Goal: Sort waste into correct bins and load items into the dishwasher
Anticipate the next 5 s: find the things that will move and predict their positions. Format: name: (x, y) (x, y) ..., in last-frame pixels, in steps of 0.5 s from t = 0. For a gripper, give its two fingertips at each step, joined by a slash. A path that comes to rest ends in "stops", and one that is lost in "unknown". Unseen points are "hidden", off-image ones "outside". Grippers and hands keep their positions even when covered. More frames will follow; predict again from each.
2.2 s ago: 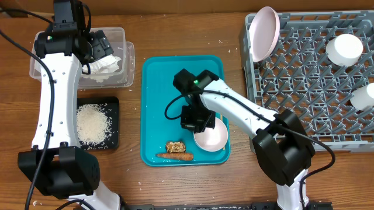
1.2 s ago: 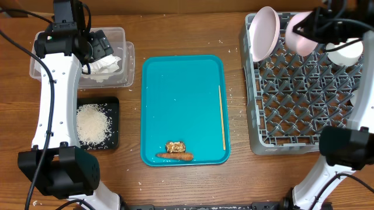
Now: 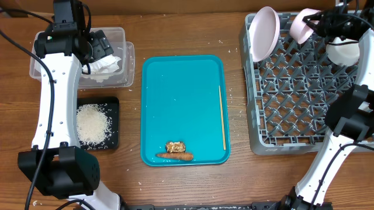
small pink bowl: (304, 26) (312, 33) (314, 43) (313, 46) (313, 46) (314, 46) (315, 46) (316, 49) stops
robot's right gripper: (304, 20)/(304, 20) (318, 26)/(319, 29) (348, 29)/(352, 36) (339, 11)/(339, 11) (318, 30)/(318, 30) (318, 37)/(318, 37) (321, 40)/(321, 40) (336, 50)/(337, 50) (328, 40)/(328, 40) (273, 38)/(273, 38) (175, 94)/(197, 87)

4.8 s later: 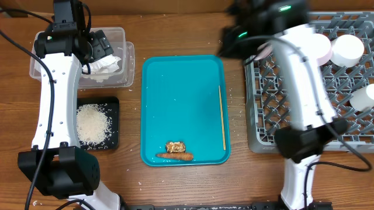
robot's right gripper: (211, 60)/(218, 60) (164, 138)/(188, 121) (165, 136)/(189, 122) (182, 110)/(209, 103) (199, 113)/(223, 111) (197, 112)/(221, 110) (197, 111)/(221, 110) (199, 109)/(224, 108) (199, 113)/(221, 113) (203, 113)/(222, 113) (213, 115)/(216, 115)

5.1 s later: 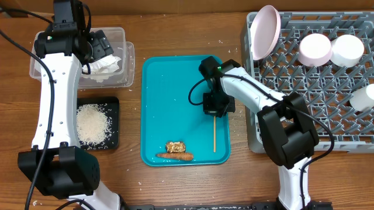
wooden chopstick: (214, 120) (242, 89) (268, 67) (273, 81) hidden hidden hidden hidden hidden hidden hidden
robot's right gripper: (215, 116)/(215, 116) (220, 94)/(220, 94) (276, 56)/(276, 56) (271, 78)/(271, 78) (268, 81)/(271, 81) (263, 80)/(270, 82) (219, 85)/(245, 82) (178, 135)/(201, 119) (182, 147)/(198, 134) (177, 143)/(194, 132) (183, 148)/(198, 140)

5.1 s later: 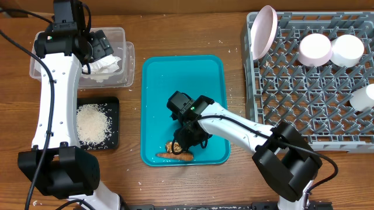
robot's right gripper: (183, 148)/(197, 140) (187, 144)/(193, 141) (188, 145)/(194, 142) (182, 146)/(189, 141) (184, 145)/(191, 141) (207, 91)/(237, 86) (289, 71)/(317, 85) (308, 65)/(335, 86) outside outside outside

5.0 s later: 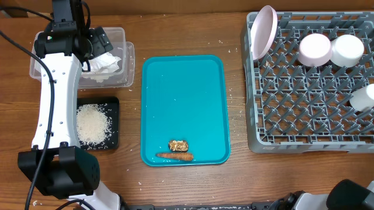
robot's left gripper: (73, 58)/(102, 44) (111, 76)/(137, 62) (153, 101)/(185, 101) (150, 130)/(181, 132) (158, 132)/(187, 135) (162, 139)/(189, 145) (164, 142)/(188, 149) (166, 143)/(187, 149) (159, 127)/(180, 129) (156, 131)/(180, 134) (161, 144)/(187, 149)

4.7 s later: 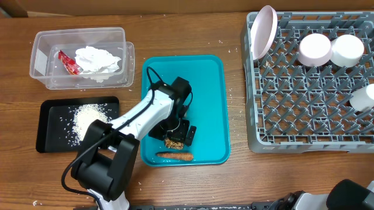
brown granola bar piece: (174, 143) (174, 143) (173, 144) hidden hidden (102, 121) stops
robot's left gripper: (162, 140)/(189, 145) (160, 145)/(186, 149) (163, 145)/(182, 148) (160, 135)/(180, 137) (122, 110)/(143, 105) (82, 115)/(102, 103) (107, 113)/(127, 103) (170, 131)/(194, 137) (167, 152)/(189, 161) (164, 150)/(186, 159) (163, 151)/(185, 161)

